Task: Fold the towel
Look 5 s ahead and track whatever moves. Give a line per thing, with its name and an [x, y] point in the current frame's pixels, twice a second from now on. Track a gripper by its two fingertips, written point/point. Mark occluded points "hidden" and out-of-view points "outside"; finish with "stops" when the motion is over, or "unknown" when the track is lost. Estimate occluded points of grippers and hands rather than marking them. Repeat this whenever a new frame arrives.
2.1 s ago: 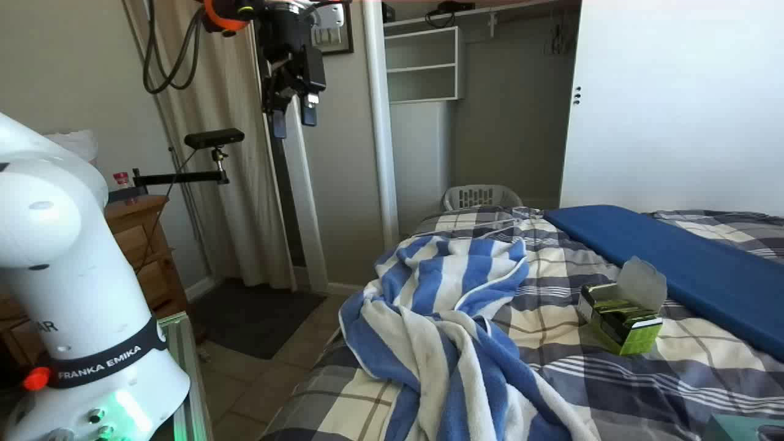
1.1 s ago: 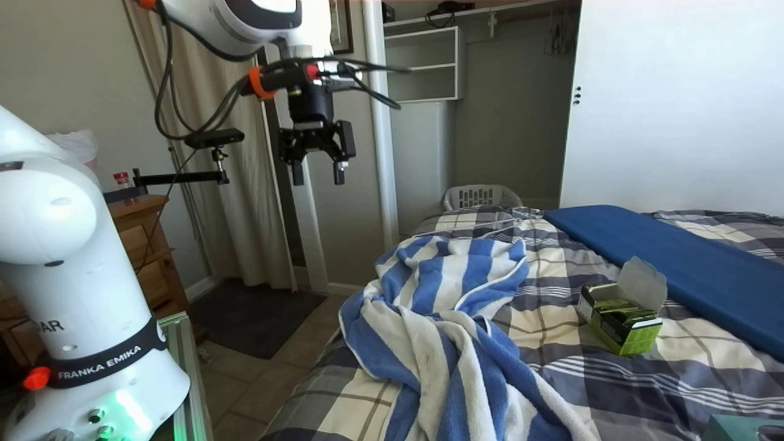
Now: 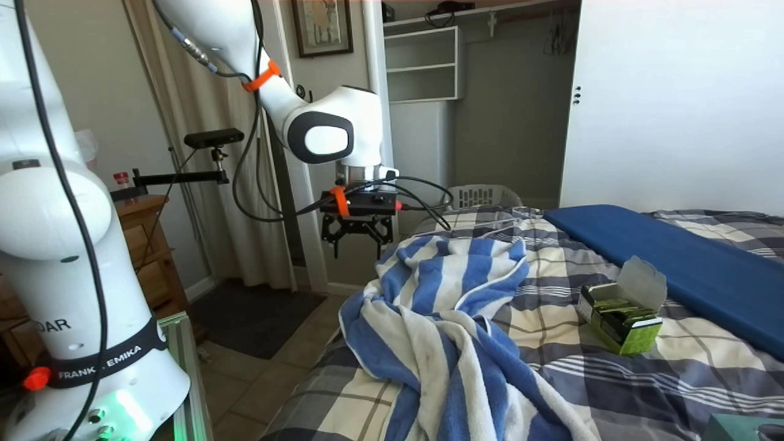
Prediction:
blue and white striped towel: [451, 341] [451, 341] [451, 341] [451, 341] [451, 341] [451, 342] [454, 341] [457, 338] [459, 323] [470, 291] [496, 260]
gripper: [378, 258]/[340, 257] [385, 257]/[347, 257] [409, 272]/[374, 276] [423, 294]/[387, 299] [432, 305]/[397, 313] [424, 327]/[398, 332] [419, 325]/[411, 326] [428, 300]/[423, 300] [446, 215]/[441, 215] [480, 126]/[474, 127] [508, 54]/[500, 57]

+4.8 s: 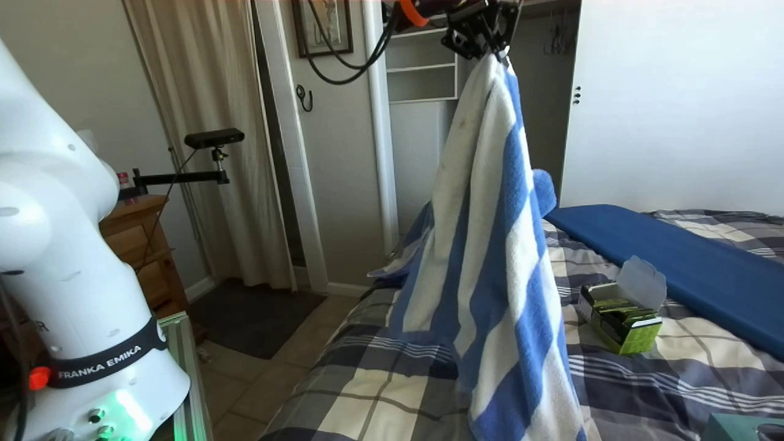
blue and white striped towel: [490, 263] [504, 254] [507, 247] [554, 240] [600, 233] [547, 279] [495, 325] [488, 359] [498, 382] [505, 396] [508, 400]
gripper: [506, 69]/[499, 71] [505, 59]/[498, 61] [522, 37]/[515, 40] outside outside outside [479, 143]/[473, 142] [510, 220]/[504, 218] [597, 298]/[587, 296] [654, 426]/[637, 421] [713, 427]/[629, 413]

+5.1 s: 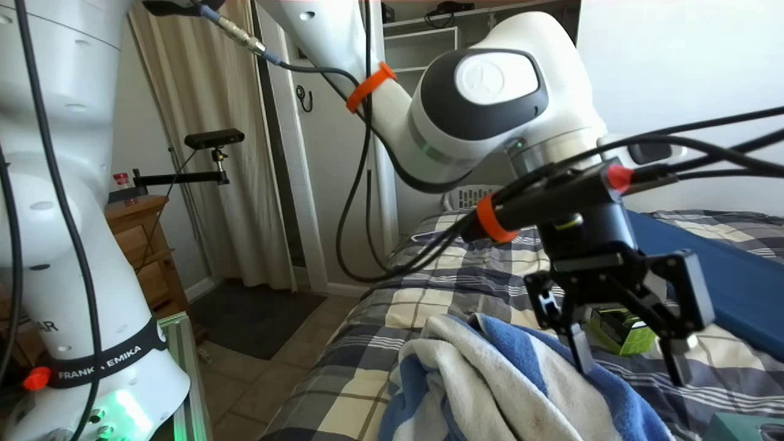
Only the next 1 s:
gripper: [683, 384]/[595, 374] [492, 263]/[445, 252] [424, 184]/[401, 172]

